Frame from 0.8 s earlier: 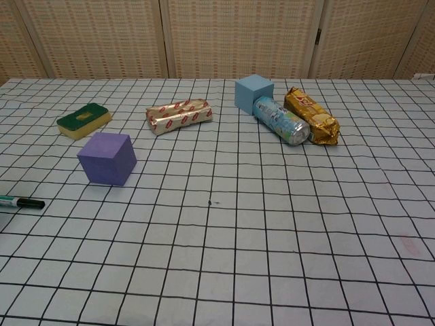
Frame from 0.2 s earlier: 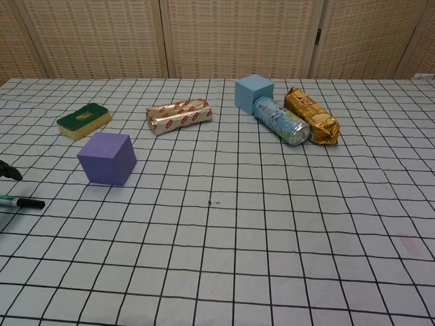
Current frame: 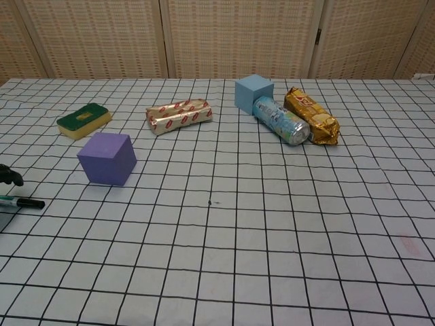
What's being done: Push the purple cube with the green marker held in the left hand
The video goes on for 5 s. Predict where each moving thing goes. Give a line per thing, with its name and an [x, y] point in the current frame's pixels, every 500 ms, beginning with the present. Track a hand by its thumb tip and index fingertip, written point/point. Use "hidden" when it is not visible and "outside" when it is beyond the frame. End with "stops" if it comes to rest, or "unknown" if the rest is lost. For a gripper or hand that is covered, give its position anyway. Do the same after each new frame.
purple cube: [107, 158] [107, 158] [107, 158] [107, 158] [107, 158] [116, 159] [130, 160] [173, 173] [215, 188] [254, 204] [290, 219]
green marker with black cap: [5, 201] [3, 203] [1, 202] [1, 166] [26, 158] [46, 151] [70, 146] [110, 156] [151, 169] [190, 183] [223, 194]
left robot hand: [0, 209]/[20, 184] [0, 207]/[7, 197] [0, 206]/[2, 196] [0, 173]/[0, 161] [28, 162]/[36, 153] [52, 156]/[59, 147] [77, 151]/[85, 143] [116, 161]/[124, 153] [154, 175]/[162, 165] [188, 188]/[196, 178] [215, 199]/[224, 189]

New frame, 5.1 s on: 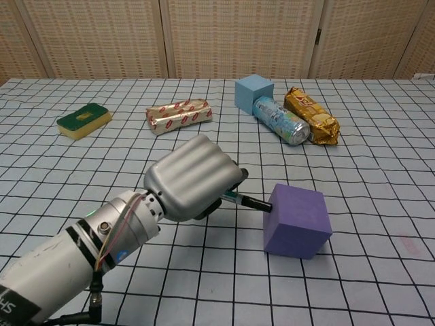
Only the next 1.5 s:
green marker with black cap: [230, 196] [124, 162] [41, 185] [52, 206]
left robot hand: [220, 201]/[229, 191] [121, 167]/[129, 157] [36, 186]/[48, 172] [30, 193]/[56, 166]

